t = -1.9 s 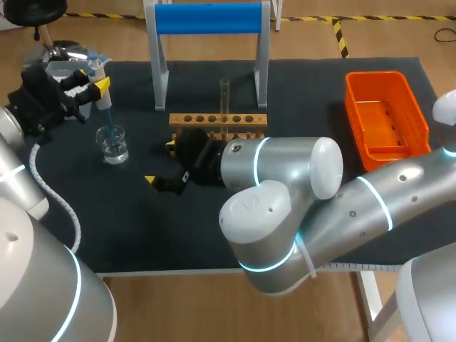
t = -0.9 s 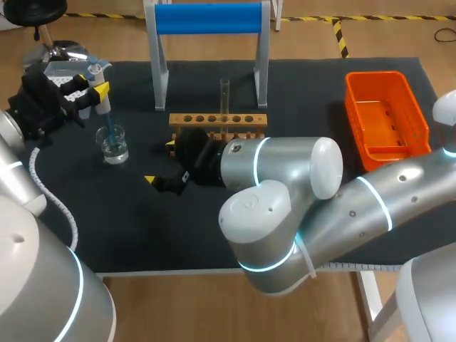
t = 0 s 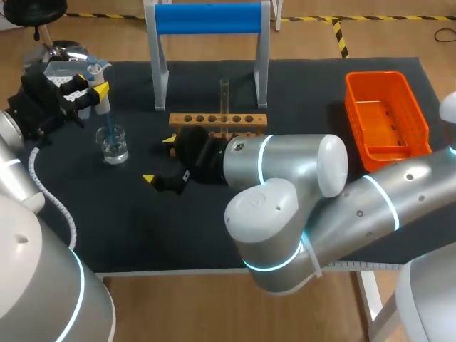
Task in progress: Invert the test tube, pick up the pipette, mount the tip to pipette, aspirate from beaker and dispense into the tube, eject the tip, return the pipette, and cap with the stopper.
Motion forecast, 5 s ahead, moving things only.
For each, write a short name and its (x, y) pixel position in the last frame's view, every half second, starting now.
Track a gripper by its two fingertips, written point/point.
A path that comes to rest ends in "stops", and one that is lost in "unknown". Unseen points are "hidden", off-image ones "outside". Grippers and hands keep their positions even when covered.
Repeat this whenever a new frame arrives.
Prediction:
robot's right gripper: (144, 177)/(161, 147) (159, 163)/(176, 130) (170, 149)/(184, 114) (168, 132)/(179, 97) (169, 115)/(177, 80) (166, 95)/(167, 63) (156, 71)/(154, 56) (139, 54)/(139, 54) (120, 48)/(120, 48) (100, 47)/(100, 47) (87, 46)/(87, 46)

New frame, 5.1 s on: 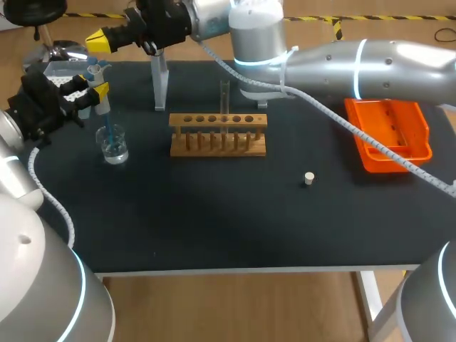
robot's right gripper: (84, 46)/(84, 46) (79, 52)/(79, 52) (78, 57)/(78, 56) (76, 59)/(76, 59) (79, 62)/(79, 62) (80, 69)/(80, 68) (78, 59)/(76, 56) (114, 49)/(103, 26) (178, 62)/(168, 37) (228, 76)/(222, 50) (246, 91)/(244, 64)

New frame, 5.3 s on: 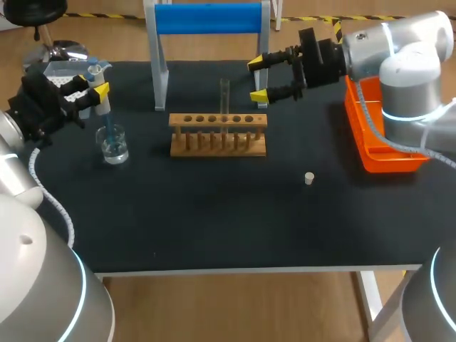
white and blue pipette with tip: (101, 98) (101, 98) (101, 98) (101, 98) (101, 98) (101, 98) (101, 98) (101, 98) (101, 98) (101, 95) (103, 86)
robot's left gripper: (100, 77)/(107, 84) (100, 77)/(107, 84) (100, 77)/(107, 84) (100, 77)/(107, 84) (100, 77)/(107, 84) (100, 77)/(107, 84) (100, 77)/(107, 84) (100, 77)/(107, 84) (100, 77)/(107, 84) (100, 74)/(107, 80) (101, 66)/(108, 73)
robot's right gripper: (248, 96)/(245, 70) (244, 103)/(241, 76) (238, 106)/(236, 81) (226, 110)/(225, 85) (218, 112)/(217, 87) (215, 114)/(213, 89) stops

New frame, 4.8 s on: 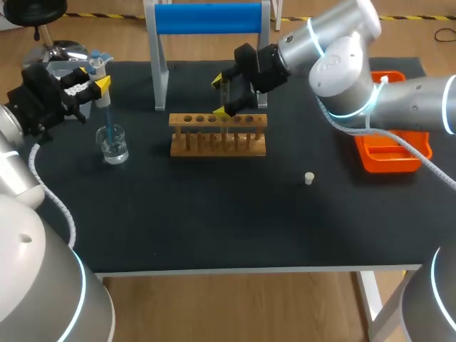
white and blue pipette with tip: (102, 91) (105, 78) (126, 48) (167, 25) (199, 10) (217, 2) (223, 3) (226, 5) (224, 8) stops
robot's left gripper: (101, 70)/(108, 77) (106, 54)/(113, 61) (125, 19)/(133, 26) outside outside outside outside outside outside outside outside

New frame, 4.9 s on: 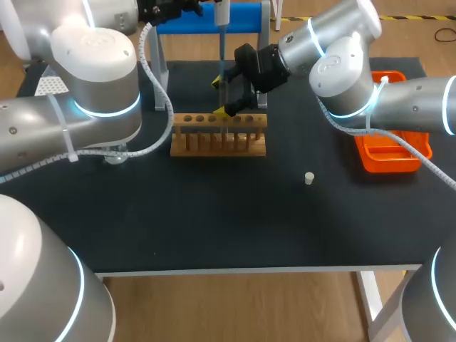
white and blue pipette with tip: (222, 9) (226, 12) (223, 15) (220, 14) (222, 17) (224, 21) (224, 25) (224, 29) (224, 32) (224, 33) (224, 35)
robot's left gripper: outside outside outside outside outside outside outside/(234, 2) (229, 1)/(235, 6) (229, 3)/(234, 9) (228, 5)/(234, 11) (229, 8)/(234, 14)

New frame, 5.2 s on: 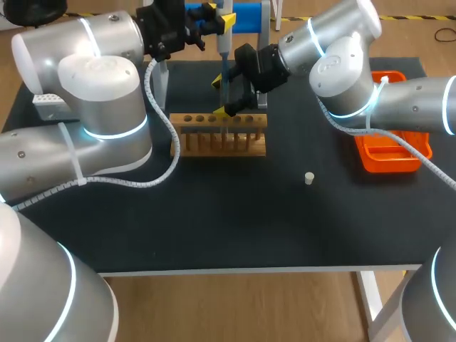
robot's right gripper: (213, 114)/(211, 89) (213, 114)/(211, 89) (213, 114)/(211, 89) (218, 112)/(217, 86) (255, 111)/(257, 82) (287, 76)/(288, 42) (292, 31)/(290, 0) (274, 2)/outside outside outside outside

